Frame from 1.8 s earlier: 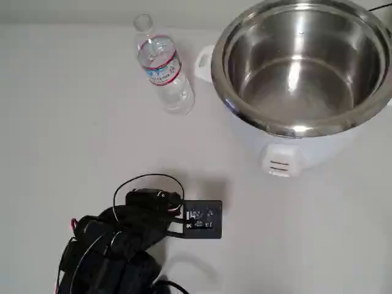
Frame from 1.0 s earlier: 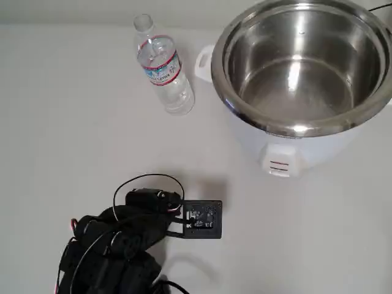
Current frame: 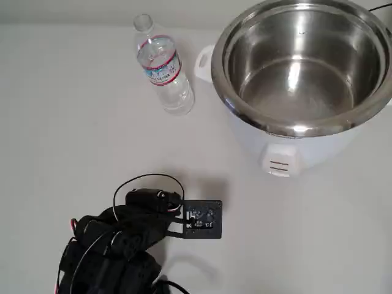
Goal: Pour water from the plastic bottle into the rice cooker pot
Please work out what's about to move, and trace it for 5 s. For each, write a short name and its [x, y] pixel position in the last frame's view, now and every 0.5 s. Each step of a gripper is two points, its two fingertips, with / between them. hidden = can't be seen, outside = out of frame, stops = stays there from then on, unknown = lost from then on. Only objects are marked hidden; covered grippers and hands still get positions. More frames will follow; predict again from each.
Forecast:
clear plastic water bottle: [164, 68] [164, 68] [164, 68] [164, 65] [163, 52] [162, 39] [162, 28] hidden hidden [253, 1] [254, 3]
gripper: [180, 201]/[180, 201] [160, 202]/[160, 202] [156, 127]/[118, 129] [185, 83]/[140, 83] [199, 64]/[168, 62] [196, 60]/[184, 59] [165, 21]/[151, 20] outside outside outside outside

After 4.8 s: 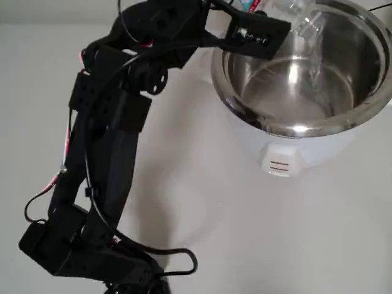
gripper: outside outside outside outside outside outside outside outside outside outside [139, 72]/[131, 73]

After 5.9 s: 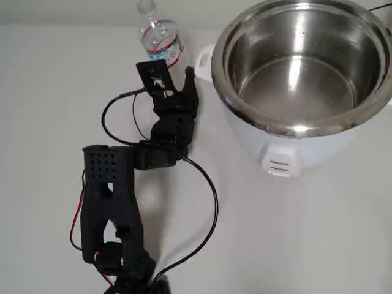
gripper: [189, 65]/[159, 68] [185, 71]/[147, 71] [179, 70]/[136, 55] [165, 149]/[159, 137] [177, 207]/[177, 207] stops

